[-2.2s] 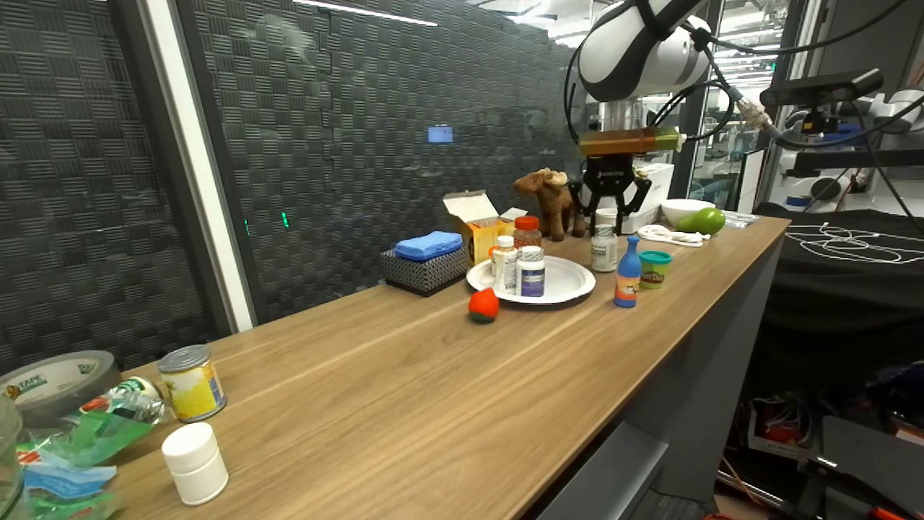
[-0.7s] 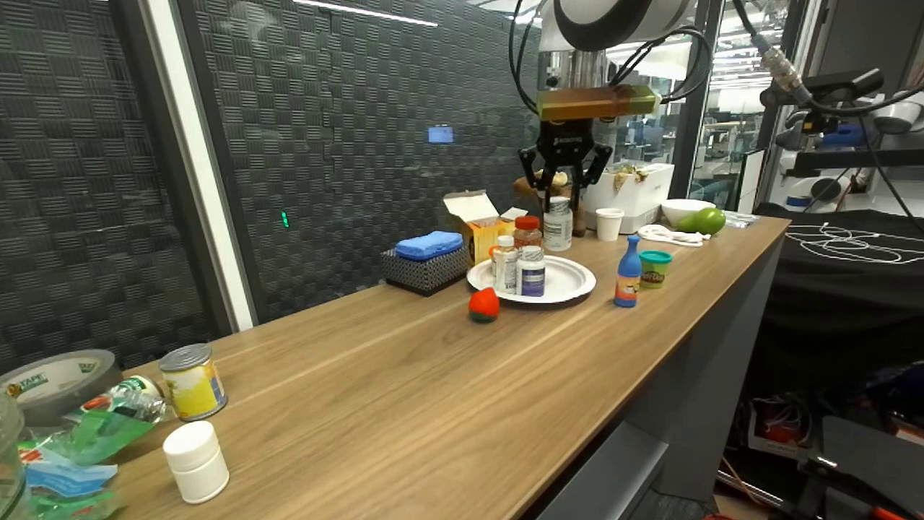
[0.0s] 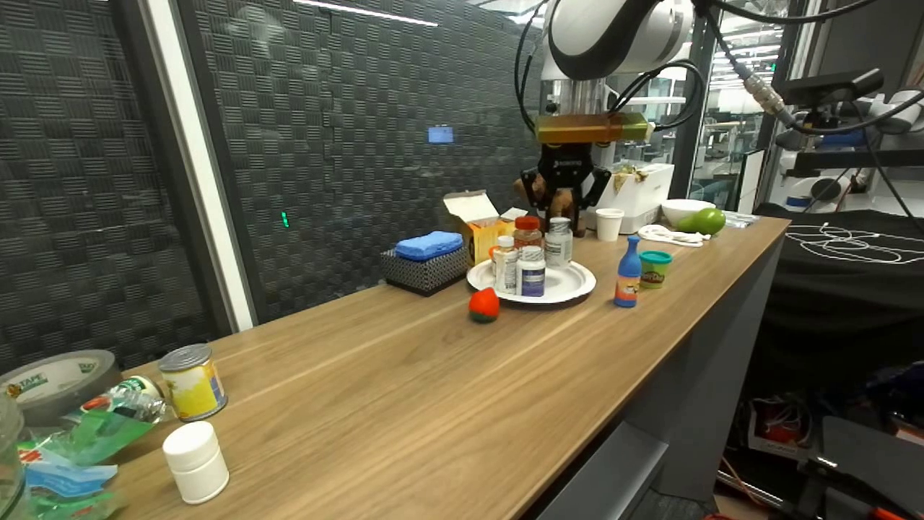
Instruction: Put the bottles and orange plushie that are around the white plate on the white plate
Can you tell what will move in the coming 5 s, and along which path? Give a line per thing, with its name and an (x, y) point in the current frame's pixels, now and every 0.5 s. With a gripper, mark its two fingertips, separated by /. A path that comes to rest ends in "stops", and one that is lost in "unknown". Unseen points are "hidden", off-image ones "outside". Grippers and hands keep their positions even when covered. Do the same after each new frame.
blue toy bottle: (628, 273) (628, 273) (628, 273) (628, 273) (628, 273) (628, 273) (628, 273) (628, 273) (628, 273) (624, 273) (613, 245)
gripper: (572, 231)/(548, 231) (567, 239)/(544, 238) (570, 242)/(547, 241) (588, 226)/(542, 224) (642, 196)/(586, 197) (675, 217)/(615, 220) (677, 225)/(618, 229) (664, 234)/(607, 237) (649, 245)/(602, 247) (633, 252)/(617, 253) (631, 244)/(620, 244)

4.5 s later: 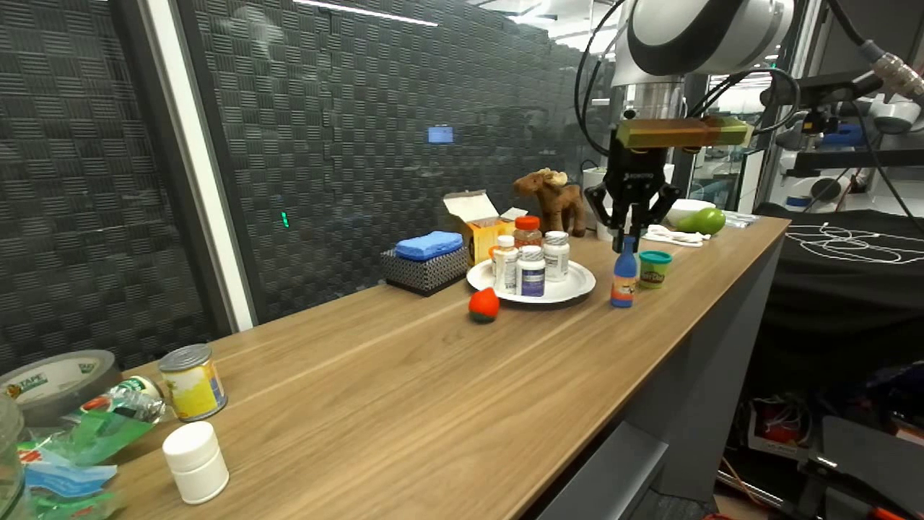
blue toy bottle: (624, 273) (612, 243) (590, 217) (560, 208) (548, 219) (543, 234) (538, 245) (535, 254) stops
gripper: (632, 252)/(618, 253) (631, 241)/(619, 241) (595, 187)/(584, 187) (565, 189)/(554, 189) (552, 193)/(542, 193) (550, 216)/(540, 217) (543, 224)/(532, 224) (540, 233)/(530, 233) (543, 233)/(526, 234) (557, 223)/(512, 224) (593, 196)/(542, 199)

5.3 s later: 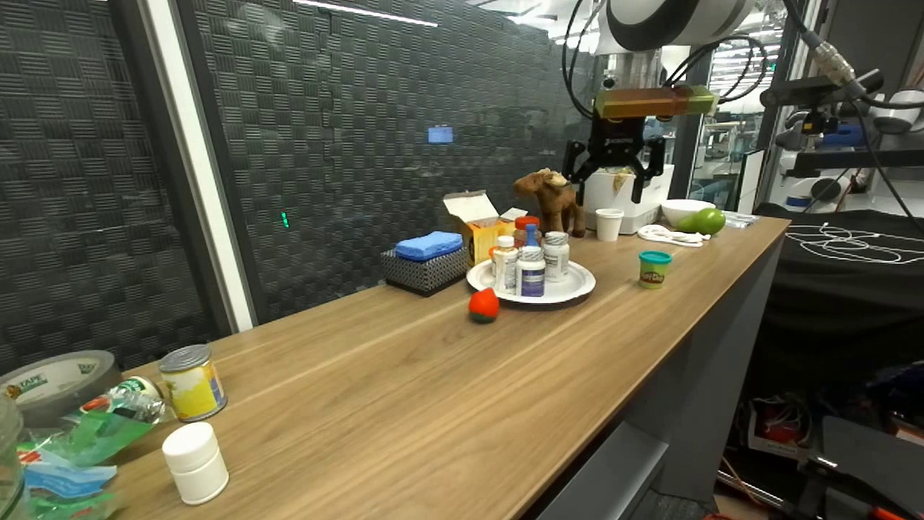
play-doh tub with teal lid: (654, 269) (654, 269) (654, 269) (654, 269) (653, 269) (642, 259) (625, 244) (579, 234) (565, 236) (568, 244) (570, 255)
gripper: (633, 203)/(582, 206) (663, 221)/(610, 226) (682, 236)/(628, 240) (680, 252)/(626, 255) (678, 265)/(628, 267) (668, 270)/(638, 271) (644, 248)/(615, 251) (594, 237)/(565, 240) (582, 238)/(553, 241) (585, 246)/(558, 250) (588, 256)/(562, 260)

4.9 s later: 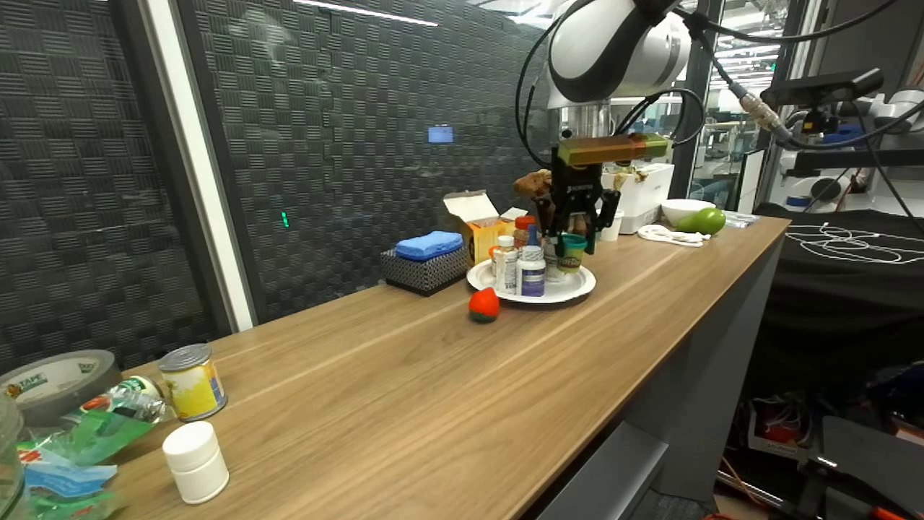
gripper: (588, 255)/(561, 258) (588, 263)/(562, 267) (587, 266)/(562, 271) (595, 258)/(552, 265) (601, 231)/(553, 242) (574, 219)/(514, 228) (553, 260)/(491, 260) (530, 280)/(471, 275) (518, 292)/(462, 288) (507, 307)/(458, 301) (496, 314)/(468, 311)

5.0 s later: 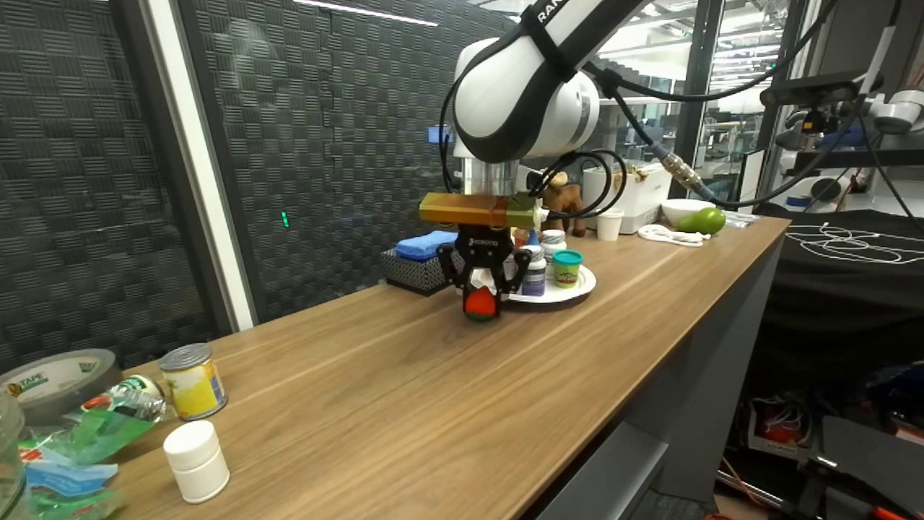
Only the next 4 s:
orange plushie: (481, 305) (504, 276) (528, 248) (549, 250) (569, 256) (569, 256) (556, 277) stops
gripper: (496, 314)/(468, 311) (492, 297)/(462, 293) (536, 259)/(504, 256) (578, 252)/(547, 249) (587, 267)/(557, 264) (583, 266)/(555, 262) (585, 261)/(543, 254) (582, 245)/(528, 233) (590, 207)/(532, 195)

